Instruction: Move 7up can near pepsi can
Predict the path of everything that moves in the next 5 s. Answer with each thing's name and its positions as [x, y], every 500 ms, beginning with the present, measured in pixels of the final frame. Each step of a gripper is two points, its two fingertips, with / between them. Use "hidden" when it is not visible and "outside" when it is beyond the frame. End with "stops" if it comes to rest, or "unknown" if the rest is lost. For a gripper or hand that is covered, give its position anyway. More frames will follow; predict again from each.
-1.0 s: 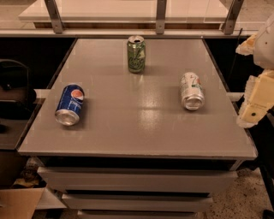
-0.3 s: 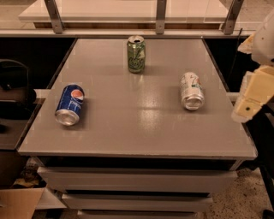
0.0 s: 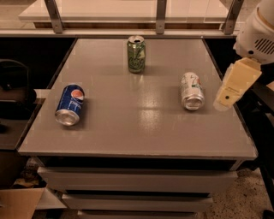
white 7up can: [192, 91] [192, 91] [192, 91] [192, 91] [192, 91] [191, 91] [190, 90] [189, 89] [182, 84] [174, 80] [173, 80]
robot gripper with yellow fingers: [220, 107]/[235, 47] [197, 98]/[233, 52] [182, 93]/[231, 60] [178, 92]/[238, 75] [173, 90]/[234, 81] [169, 89]/[225, 84] [172, 90]/[215, 85] [174, 92]/[205, 86] [170, 87]/[195, 80] [162, 84]/[184, 73] [161, 84]/[183, 73]

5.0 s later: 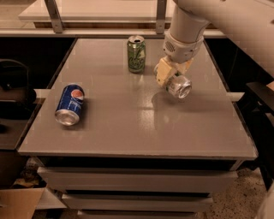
white 7up can: [173, 80] [161, 84] [144, 94] [128, 102] [119, 102] [112, 102] [107, 101] [106, 99] [107, 98] [109, 99] [110, 100]
robot gripper with yellow fingers: [161, 84]/[183, 73] [150, 91]/[168, 77] [136, 103]/[147, 86] [122, 114]/[127, 94] [115, 115]/[117, 94] [109, 115]/[109, 94] [104, 114]/[104, 94] [104, 112]/[104, 92] [104, 110]/[104, 90] [104, 116]/[104, 83] [104, 121]/[103, 77]

